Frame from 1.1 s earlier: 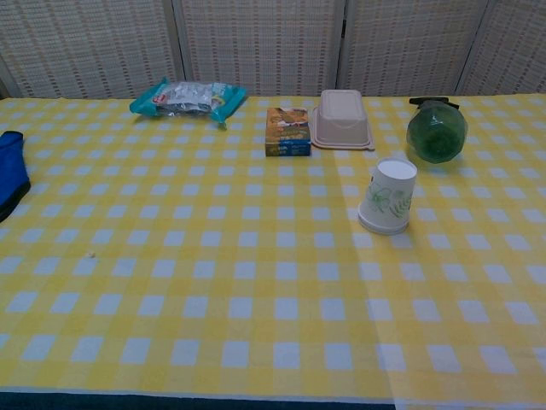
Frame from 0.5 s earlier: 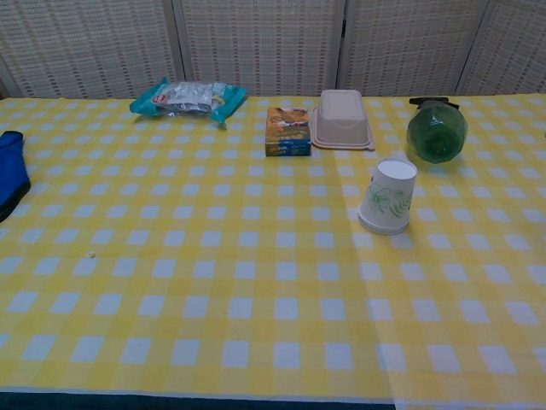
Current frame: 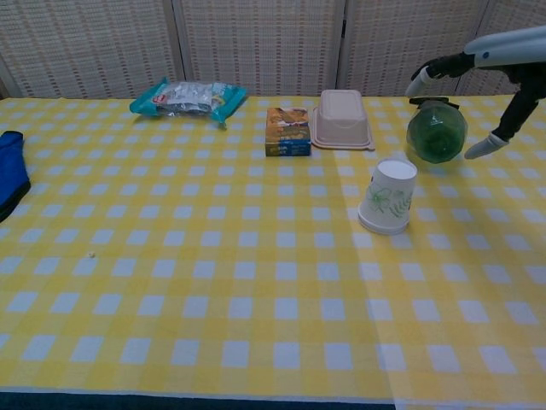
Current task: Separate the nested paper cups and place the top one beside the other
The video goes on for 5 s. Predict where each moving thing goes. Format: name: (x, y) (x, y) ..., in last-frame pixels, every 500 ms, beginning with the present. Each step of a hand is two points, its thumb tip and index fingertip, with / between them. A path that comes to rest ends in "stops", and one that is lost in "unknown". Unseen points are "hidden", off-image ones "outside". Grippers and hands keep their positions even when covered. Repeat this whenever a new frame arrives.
white floral paper cup: (388, 194) (388, 194) (388, 194) (388, 194) (389, 194) (390, 179) (388, 147) (373, 134) (342, 167) (325, 185) (323, 193)
five-fingered robot hand: (467, 155)/(408, 94) (423, 179)/(369, 134) (418, 188)/(370, 149) (413, 188)/(373, 156) (408, 187)/(380, 162) (409, 172)/(382, 146) (409, 141)/(380, 113) (399, 125)/(369, 94) (361, 160)/(334, 132) (341, 178)/(317, 152) (336, 185)/(315, 161)

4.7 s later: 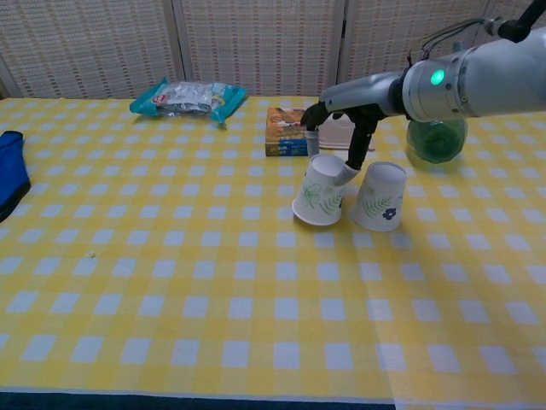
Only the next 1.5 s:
five-fingered robot hand: (336, 183)/(313, 158) (335, 187)/(316, 163) (350, 171)/(316, 130) (363, 158)/(316, 104)

